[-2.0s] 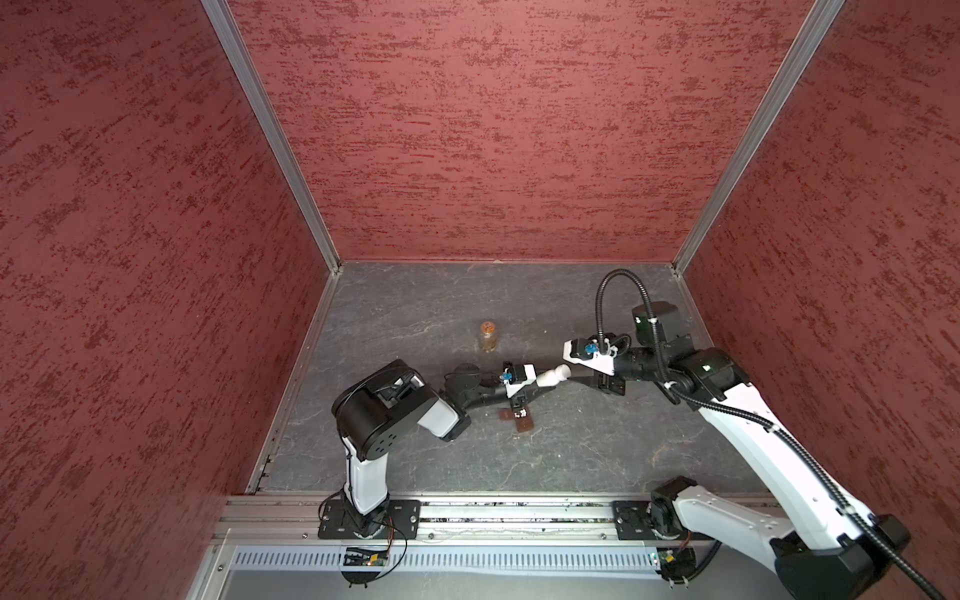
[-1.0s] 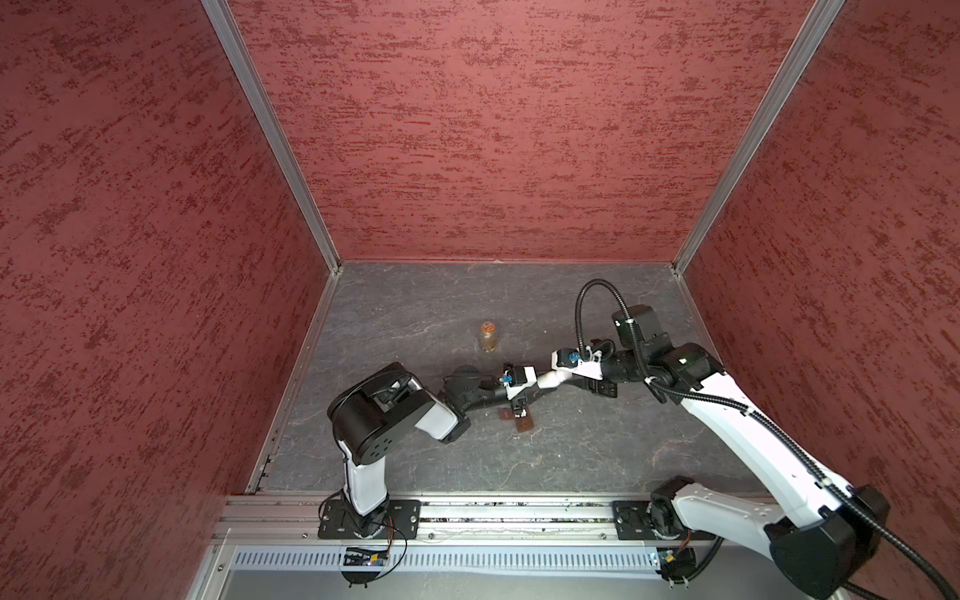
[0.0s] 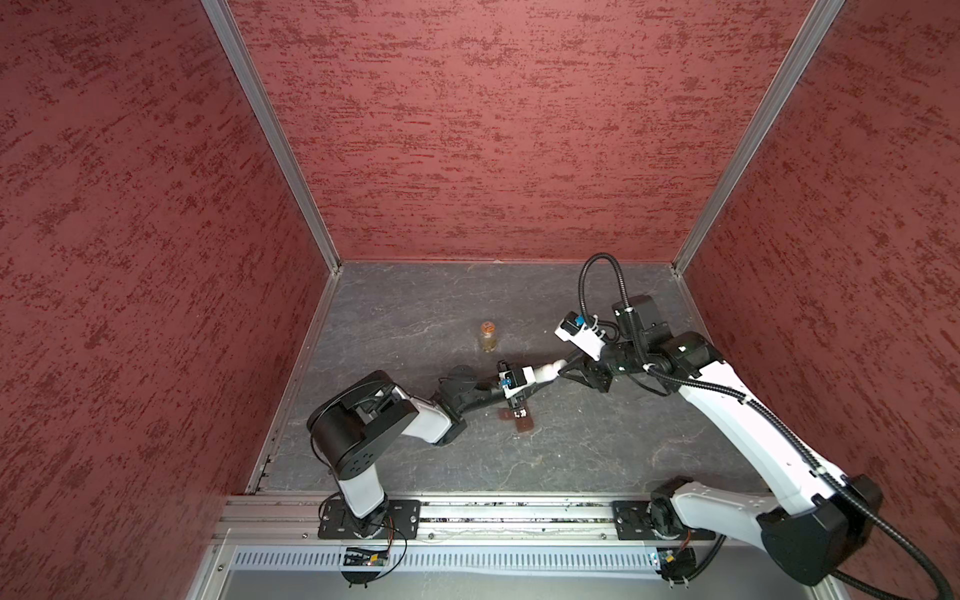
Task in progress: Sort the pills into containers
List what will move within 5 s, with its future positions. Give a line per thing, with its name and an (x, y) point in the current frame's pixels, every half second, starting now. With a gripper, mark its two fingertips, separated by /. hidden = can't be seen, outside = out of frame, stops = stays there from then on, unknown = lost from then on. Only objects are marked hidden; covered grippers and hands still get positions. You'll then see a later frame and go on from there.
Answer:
robot's right gripper: (560, 374)/(564, 364) (559, 349)/(568, 347) (564, 348)/(574, 352) (565, 348)/(576, 351) (563, 344)/(579, 350) (571, 332)/(589, 332) (559, 351)/(579, 343) (554, 360)/(572, 354) (559, 370)/(573, 365) (558, 350)/(579, 342) (554, 354)/(571, 348)

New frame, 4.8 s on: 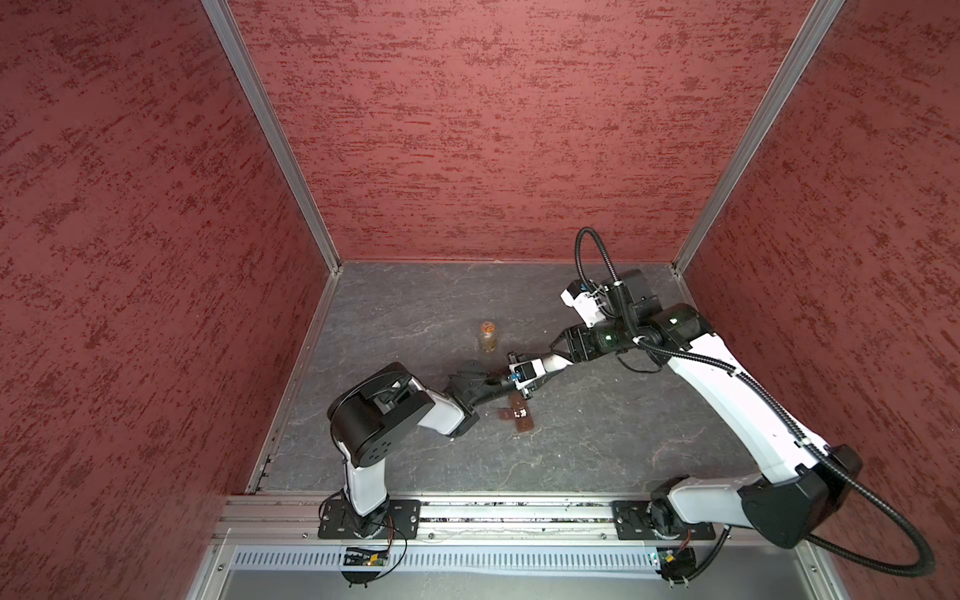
white pill bottle: (558, 361) (556, 359) (557, 359) (558, 361) (558, 361) (557, 360) (557, 354) (561, 347) (562, 342) (569, 328) (564, 318)
robot's left gripper: (556, 353)/(562, 367) (554, 350)/(559, 364) (555, 351)/(561, 365) (556, 353)/(561, 368) (556, 353)/(561, 368) (555, 352)/(560, 367) (553, 347)/(561, 365) (534, 340)/(554, 378) (494, 343)/(520, 373) (479, 354)/(502, 374) (467, 361)/(490, 375)
robot's right gripper: (552, 348)/(570, 342) (559, 362)/(574, 356) (556, 346)/(575, 338) (556, 353)/(569, 347) (560, 361)/(572, 355) (563, 357)/(572, 354) (563, 350)/(573, 351) (567, 336)/(578, 336) (561, 336)/(571, 335) (567, 323)/(577, 323) (564, 310)/(575, 309)

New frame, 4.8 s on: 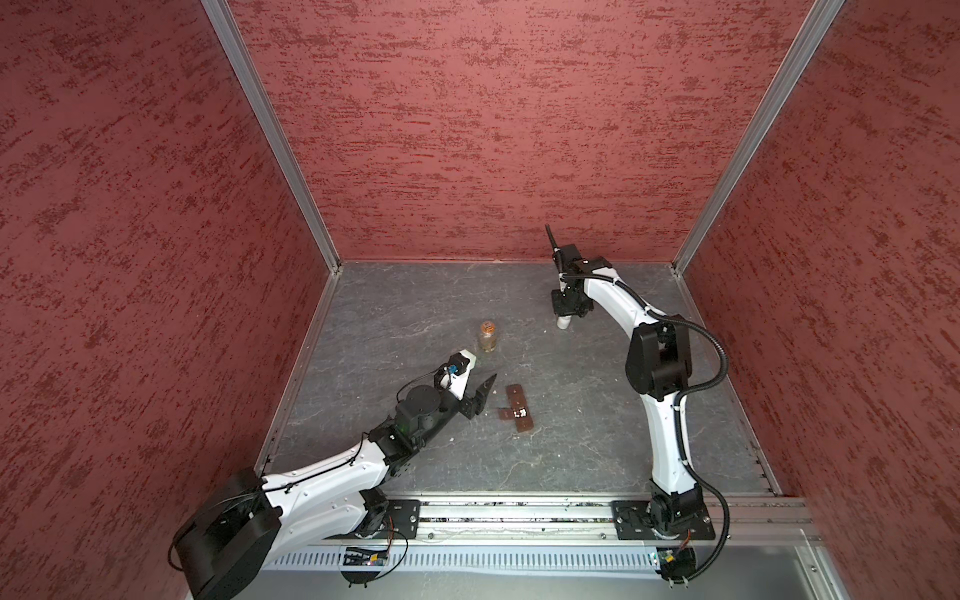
robot's left gripper: (472, 359)/(495, 375) (465, 367)/(488, 381) (464, 385)/(482, 394) (470, 420)/(471, 420) (494, 424)/(495, 424) (506, 414)/(507, 414) (509, 413)/(521, 413) (513, 417)/(522, 417) stops
robot's right gripper: (565, 312)/(575, 311) (558, 312)/(581, 310) (562, 297)/(588, 297) (549, 378)/(557, 377) (543, 399)/(545, 399) (536, 406)/(538, 407) (540, 400)/(549, 400) (527, 403)/(541, 402) (524, 414)/(533, 414) stops

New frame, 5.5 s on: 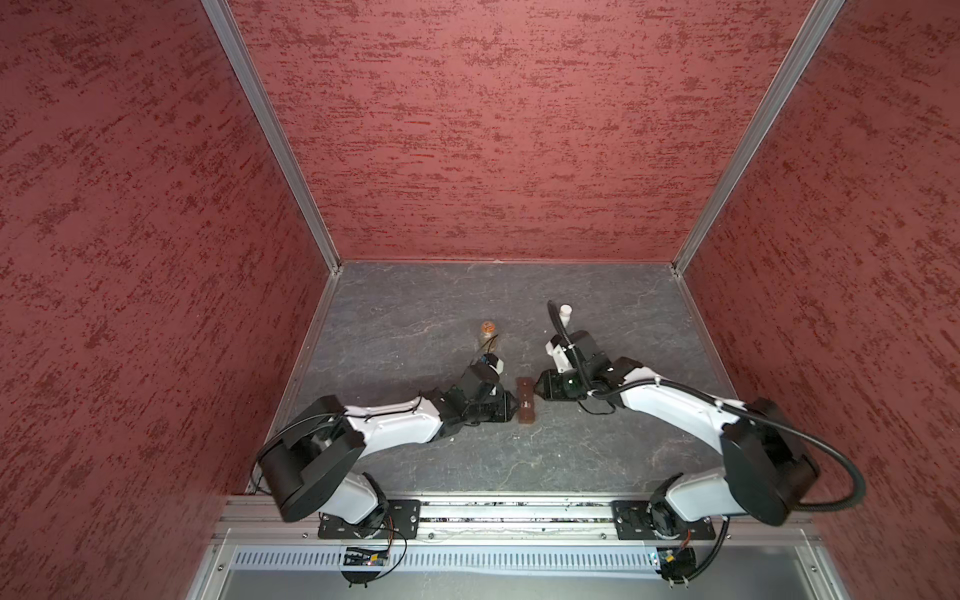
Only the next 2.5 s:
robot's left gripper: (507, 404)/(518, 405) (422, 354)/(443, 350) (367, 351)/(394, 342) (345, 362)/(375, 350) (369, 336)/(400, 331) (369, 335)/(406, 331)
robot's right gripper: (534, 389)/(547, 390) (613, 339)/(636, 345) (641, 350)/(669, 358) (636, 342)/(666, 350) (633, 334)/(669, 343) (633, 333)/(669, 342)

